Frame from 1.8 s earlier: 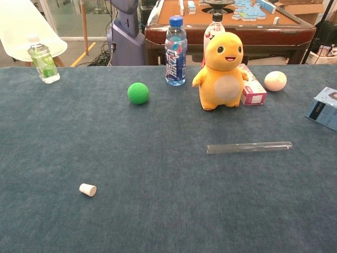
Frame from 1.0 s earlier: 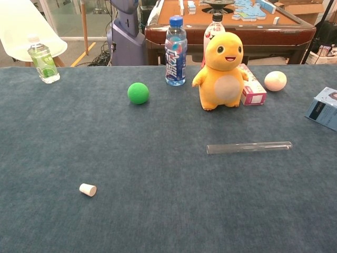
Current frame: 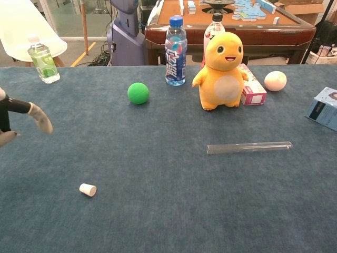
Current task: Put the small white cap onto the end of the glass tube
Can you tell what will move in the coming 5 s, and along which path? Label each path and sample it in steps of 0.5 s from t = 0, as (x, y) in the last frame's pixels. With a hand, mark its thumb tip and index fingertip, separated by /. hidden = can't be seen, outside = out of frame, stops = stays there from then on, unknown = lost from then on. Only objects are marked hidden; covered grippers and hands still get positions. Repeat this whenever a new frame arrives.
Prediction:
small white cap: (88, 190) (88, 190) (88, 190) (86, 189) (84, 187) (79, 184) stops
left robot hand: (16, 134)/(51, 132) (43, 176)/(82, 174) (65, 193)/(103, 191) (60, 192)/(97, 189) (54, 190)/(90, 187) (45, 184)/(83, 180) (48, 180)/(84, 173) (63, 187)/(88, 169) (66, 187)/(85, 173) (68, 189)/(85, 175) (72, 188)/(86, 176)

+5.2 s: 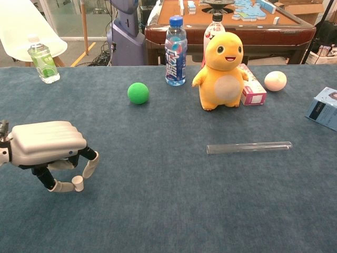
small white cap: (78, 183) (78, 183) (76, 172) (62, 140) (49, 129) (45, 129) (44, 132) (44, 134) stops
clear glass test tube: (249, 148) (249, 148) (249, 148) (249, 148) (249, 148) (249, 148) (248, 148) (250, 148) (255, 148) (262, 148) (262, 147)
left robot hand: (74, 187)/(85, 177) (74, 186)/(85, 177) (72, 175)/(81, 167) (58, 143)/(65, 134) (45, 132)/(52, 122) (41, 132)/(48, 123) (40, 136)/(46, 126) (40, 137)/(45, 128) stops
right robot hand: outside outside outside (333, 95)/(311, 40) (289, 113)/(274, 82) (254, 133)/(248, 118) (238, 147)/(235, 136) (235, 152)/(233, 143) (239, 153)/(237, 144) (247, 153)/(245, 144) (253, 150)/(250, 141)

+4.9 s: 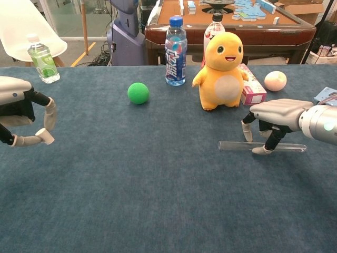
small white cap: (45, 137) (45, 134) (37, 97) (34, 48) (53, 44) (68, 51) (75, 55) (77, 57) (76, 60) (84, 76) (131, 109)
clear glass test tube: (263, 147) (260, 145) (227, 130) (161, 103) (130, 95) (123, 95) (121, 95) (120, 96) (119, 97) (131, 102) (178, 116)
left robot hand: (42, 139)/(47, 130) (41, 137)/(47, 128) (32, 99)/(38, 90) (28, 49)/(34, 40) (48, 46)/(53, 36) (63, 53)/(68, 43) (70, 57)/(75, 47) (72, 60)/(78, 50) (74, 64)/(79, 54) (69, 66)/(90, 21) (53, 71)/(77, 19)
right robot hand: (253, 151)/(250, 141) (253, 149)/(252, 140) (222, 133)/(221, 125) (158, 106)/(159, 98) (128, 99)/(130, 92) (120, 99)/(123, 92) (119, 99)/(122, 92) (116, 99)/(119, 92) (114, 99)/(117, 92) (126, 105)/(129, 96) (171, 119)/(172, 111)

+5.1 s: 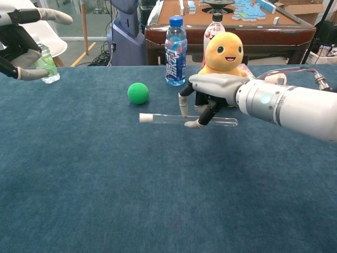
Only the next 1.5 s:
small white cap: (146, 118) (157, 138) (160, 140) (160, 140)
clear glass test tube: (192, 120) (201, 135) stops
left robot hand: (48, 73)/(72, 21) (46, 82)/(70, 31) (46, 87)/(70, 36) (18, 91)/(41, 45)
right robot hand: (185, 124)/(185, 116) (194, 139)/(193, 130) (197, 139)/(186, 121) (237, 107)/(222, 83)

